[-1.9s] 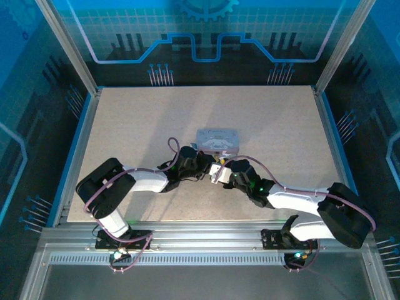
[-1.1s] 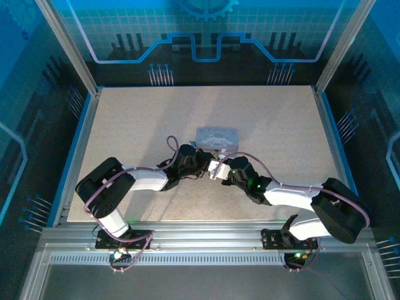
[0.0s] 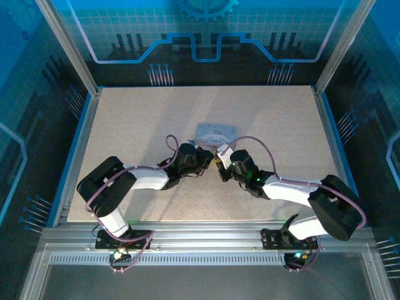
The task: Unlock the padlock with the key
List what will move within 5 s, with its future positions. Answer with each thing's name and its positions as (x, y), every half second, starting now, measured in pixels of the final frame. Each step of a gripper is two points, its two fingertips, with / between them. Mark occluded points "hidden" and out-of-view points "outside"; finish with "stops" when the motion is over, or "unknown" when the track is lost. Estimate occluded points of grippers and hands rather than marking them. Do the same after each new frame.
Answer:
robot's left gripper: (214, 157)/(214, 156) (213, 163)/(216, 159) (204, 162)/(210, 154) (183, 154)/(194, 144) (188, 142)/(201, 134) (191, 149)/(203, 144) (195, 156)/(207, 150) stops
robot's right gripper: (218, 160)/(218, 160) (217, 165)/(217, 165) (220, 167)/(220, 167) (222, 170)/(225, 171) (227, 164)/(237, 165) (224, 154)/(233, 155) (228, 146)/(237, 146) (229, 156)/(237, 156) (225, 157)/(231, 157) (221, 156)/(226, 156) (219, 157)/(224, 156)

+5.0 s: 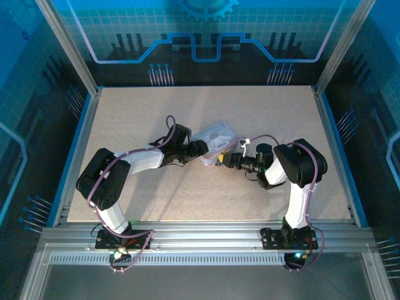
small blue padlock: (219, 161) (220, 162) (221, 162) (221, 162) (222, 161) (224, 159) (228, 157) (233, 156) (243, 175) (245, 184) (245, 185)
small metal key: (216, 165) (217, 166) (217, 167) (217, 167) (219, 166) (221, 164) (224, 162) (229, 161) (240, 182) (243, 191) (244, 192)
robot's left gripper: (195, 156)/(206, 151) (195, 156)/(206, 151) (195, 156)/(206, 151) (195, 156)/(206, 150) (194, 156)/(205, 150) (193, 157)/(204, 151) (190, 159)/(204, 151) (176, 150)/(193, 143) (162, 151)/(181, 144) (159, 152)/(177, 145) (157, 152)/(176, 145)
robot's right gripper: (219, 157)/(224, 156) (220, 158)/(223, 157) (221, 158)/(223, 158) (222, 158)/(223, 158) (224, 157)/(224, 157) (227, 156)/(227, 156) (231, 155)/(231, 155) (236, 152)/(237, 152) (244, 169)/(244, 169) (247, 182)/(247, 182) (243, 174)/(251, 175)

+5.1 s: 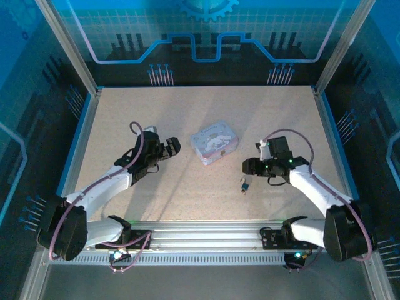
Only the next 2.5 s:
robot's left gripper: (156, 150)/(175, 143) (136, 137)/(157, 131) (132, 136)/(155, 134) (125, 140)/(147, 138) (128, 143)/(149, 142) (130, 140)/(150, 139)
robot's right gripper: (244, 167)/(254, 168) (265, 144)/(287, 145) (263, 145)/(284, 144) (258, 142)/(278, 139) stops

